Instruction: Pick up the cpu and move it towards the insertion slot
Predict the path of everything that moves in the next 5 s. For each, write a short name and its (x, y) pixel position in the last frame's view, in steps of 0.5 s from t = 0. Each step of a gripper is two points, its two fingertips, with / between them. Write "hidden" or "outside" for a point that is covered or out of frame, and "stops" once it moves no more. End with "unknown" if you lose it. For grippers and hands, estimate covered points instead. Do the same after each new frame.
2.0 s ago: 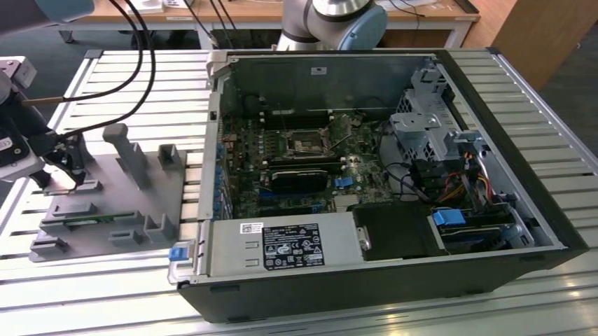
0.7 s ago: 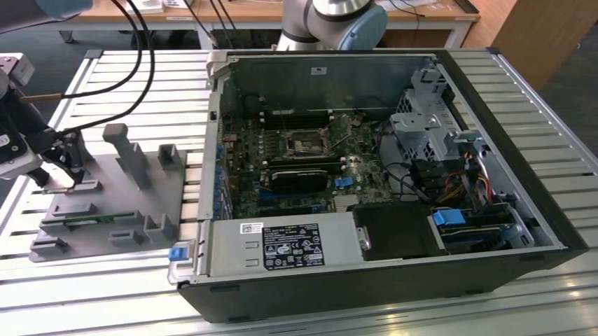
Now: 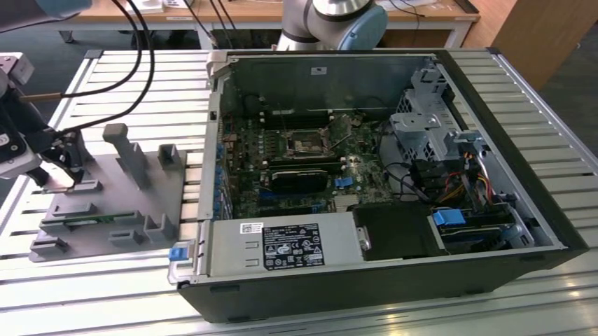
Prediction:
silver CPU chip: (60, 181) (59, 180) (58, 179) (57, 178) (56, 177) (55, 176) (55, 175) stops

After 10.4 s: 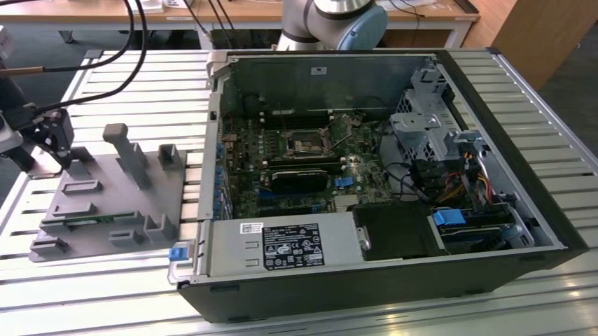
silver CPU chip: (46, 164) (45, 163) (44, 162) (43, 161) (42, 161) (41, 159) (40, 158) stops
gripper: (64, 164)/(32, 166) (64, 163)/(31, 165) (63, 162)/(30, 164) (62, 161)/(29, 163) (62, 160)/(29, 162) (61, 159)/(28, 161) (60, 158)/(27, 160) stops

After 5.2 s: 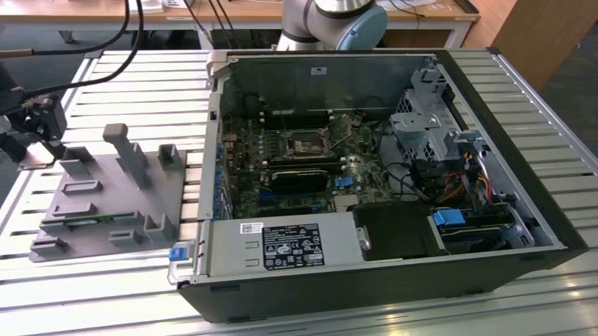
silver CPU chip: (37, 155) (37, 154) (37, 153) (36, 153) (36, 152) (34, 151) (33, 150) (33, 149) (31, 148) (30, 147) (28, 145)
gripper: (57, 154)/(24, 156) (57, 153)/(23, 156) (56, 152)/(22, 155) (55, 152)/(22, 154) (55, 151)/(21, 153) (54, 150)/(20, 153) (54, 149)/(20, 152) (53, 148)/(18, 151) (51, 147)/(17, 149) stops

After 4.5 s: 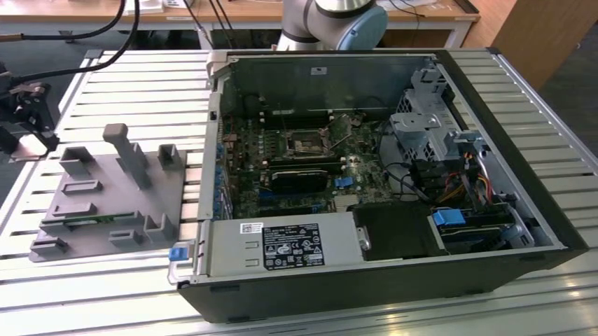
silver CPU chip: (30, 147) (28, 145) (25, 143) (23, 141) (20, 139) (18, 137) (16, 135) (14, 133) (12, 131) (10, 128) (7, 125)
gripper: (50, 146)/(16, 148) (49, 144)/(14, 146) (47, 141)/(11, 144) (44, 139)/(9, 141) (43, 137)/(7, 139) (41, 134)/(4, 137) (39, 132)/(2, 134) (37, 130)/(0, 132) (35, 128)/outside (33, 126)/outside (31, 123)/outside

